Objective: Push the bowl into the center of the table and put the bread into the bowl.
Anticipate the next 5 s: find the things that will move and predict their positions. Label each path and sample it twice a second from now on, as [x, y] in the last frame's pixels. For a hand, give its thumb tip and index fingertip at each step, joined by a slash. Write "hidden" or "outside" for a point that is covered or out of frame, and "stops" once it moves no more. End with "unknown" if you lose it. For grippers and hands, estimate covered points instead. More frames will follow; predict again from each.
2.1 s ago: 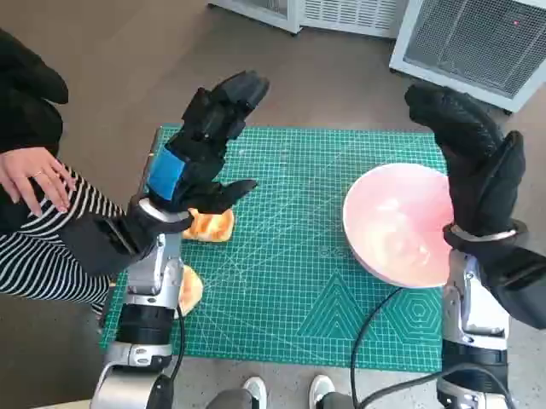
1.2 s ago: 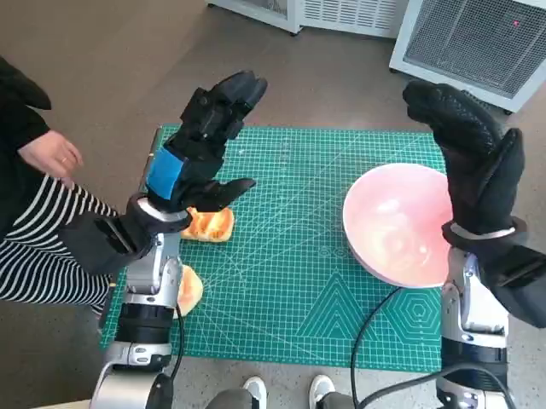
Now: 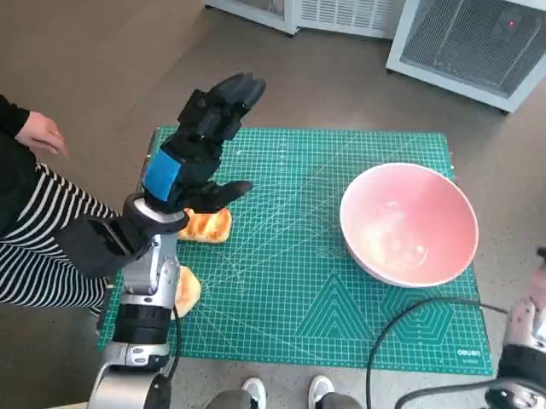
pink bowl: [410, 225] [410, 225] [410, 225] [404, 221] [387, 217] [365, 214] [342, 211] [328, 210] [322, 210] stops
left robot hand: [251, 185]/[259, 83] [249, 183]/[258, 85] [249, 183]/[258, 84] [247, 185]/[256, 86] [245, 187]/[252, 88] [243, 188]/[248, 89] [241, 188]/[244, 90] [240, 188]/[242, 90] [240, 189]/[242, 91] [239, 190]/[240, 90] [243, 190]/[248, 82]
right robot hand: outside outside [544, 181]/[530, 171] [530, 176]/[495, 165] [503, 166]/[462, 155] [477, 155]/[436, 146] [451, 143]/[410, 136] [434, 136]/[393, 130] [436, 129]/[393, 119] [474, 113]/[415, 87] [494, 140]/[399, 98]
human hand: [56, 152]/[68, 156] [56, 158]/[67, 161] [56, 152]/[68, 158] [56, 153]/[70, 160] [55, 153]/[68, 158] [54, 151]/[64, 153] [52, 148]/[60, 147] [50, 147]/[57, 145] [48, 151]/[58, 150] [48, 154]/[58, 156] [46, 155]/[54, 158]

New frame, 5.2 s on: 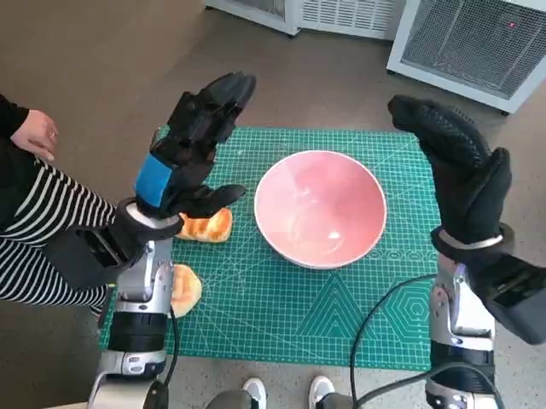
oblong striped bread: [200, 222] [200, 222] [200, 222] [200, 222] [200, 222] [200, 222] [200, 222] [198, 220] [193, 222] [191, 194] [206, 149]
left robot hand: [245, 190]/[251, 79] [232, 195]/[244, 78] [210, 198]/[228, 83] [162, 202]/[190, 113] [167, 221]/[200, 147] [183, 233]/[218, 172] [187, 237]/[222, 185] [189, 238]/[219, 200] [187, 238]/[213, 205] [182, 215]/[211, 177] [199, 175]/[233, 129]
right robot hand: [502, 150]/[393, 102] [495, 154]/[387, 106] [493, 158]/[384, 109] [504, 164]/[392, 115] [501, 163]/[392, 116] [503, 163]/[393, 116] [504, 166]/[393, 120] [506, 169]/[394, 122] [506, 168]/[395, 122] [507, 167]/[396, 123] [511, 164]/[400, 121]
human hand: [45, 155]/[53, 159] [47, 153]/[57, 156] [47, 150]/[59, 152] [46, 147]/[59, 150] [51, 150]/[61, 155] [48, 155]/[56, 158] [47, 154]/[57, 158] [47, 153]/[57, 158] [46, 149]/[58, 154] [49, 149]/[60, 153] [48, 146]/[61, 150]

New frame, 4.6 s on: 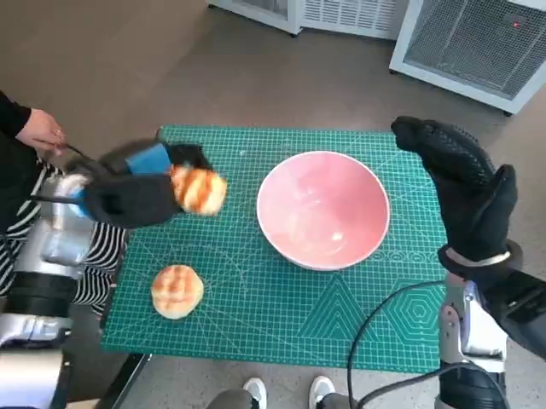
oblong striped bread: [190, 187] [210, 140] [299, 153] [316, 174] [328, 198] [307, 227] [314, 222] [319, 221] stops
left robot hand: [181, 209]/[211, 170] [203, 166]/[238, 119] [285, 174]/[329, 136] [303, 189]/[343, 158] [306, 204]/[355, 171] [295, 204]/[352, 143] [187, 217]/[243, 136] [126, 276]/[192, 200] [132, 292]/[195, 219] [137, 308]/[197, 239] [160, 314]/[212, 251]
right robot hand: [508, 167]/[397, 123] [512, 164]/[401, 120] [514, 166]/[403, 120] [524, 173]/[409, 123] [535, 179]/[417, 124] [530, 185]/[414, 130] [535, 181]/[415, 125] [530, 180]/[412, 126] [526, 177]/[409, 124] [522, 173]/[407, 123] [527, 172]/[409, 122]
human hand: [49, 149]/[61, 153] [48, 146]/[61, 149] [45, 153]/[55, 157] [46, 151]/[57, 156] [47, 152]/[58, 156] [38, 158]/[47, 164] [46, 149]/[58, 153] [53, 148]/[65, 153] [51, 148]/[63, 154] stops

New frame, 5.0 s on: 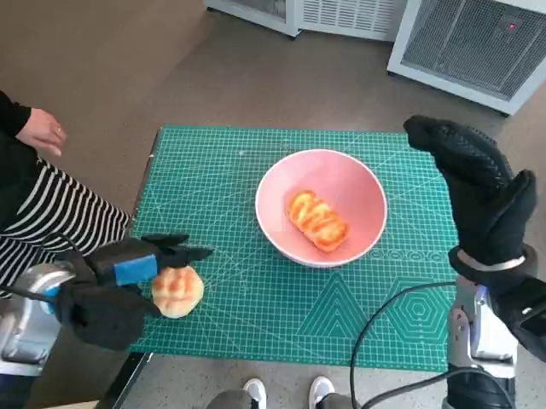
round bread bun: [177, 291] [179, 290] [168, 284] [178, 237] [233, 165] [297, 158] [323, 181] [340, 198] [350, 209] stops
left robot hand: [160, 314]/[212, 251] [164, 313]/[214, 268] [154, 302]/[197, 273] [161, 258]/[208, 224] [209, 189]/[264, 152] [275, 184]/[328, 148] [302, 198]/[353, 166] [311, 188]/[367, 141] [314, 175]/[370, 106] [297, 153]/[330, 55] [269, 155]/[290, 41]
right robot hand: [527, 172]/[409, 122] [531, 176]/[410, 124] [535, 176]/[415, 123] [533, 175]/[413, 123] [531, 176]/[412, 124] [533, 180]/[416, 127] [544, 181]/[431, 125] [544, 176]/[438, 118] [544, 170]/[443, 110] [544, 158]/[448, 97] [544, 142]/[448, 80]

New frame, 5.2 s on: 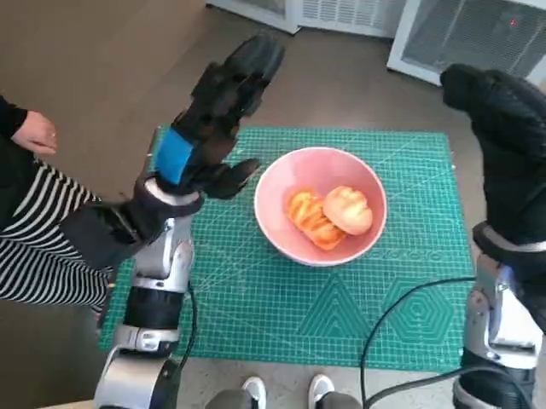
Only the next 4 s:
left robot hand: [258, 163]/[278, 46] [252, 172]/[273, 58] [249, 173]/[265, 59] [247, 174]/[259, 60] stops
right robot hand: [544, 135]/[446, 72] [544, 130]/[439, 68] [544, 127]/[436, 66] [544, 126]/[434, 66] [544, 124]/[431, 66] [544, 121]/[429, 67] stops
human hand: [43, 152]/[55, 152] [45, 152]/[57, 151] [46, 151]/[58, 150] [46, 152]/[58, 152] [46, 155]/[58, 156] [47, 159]/[59, 163] [48, 163]/[60, 168] [49, 165]/[62, 168] [77, 164]/[83, 156]

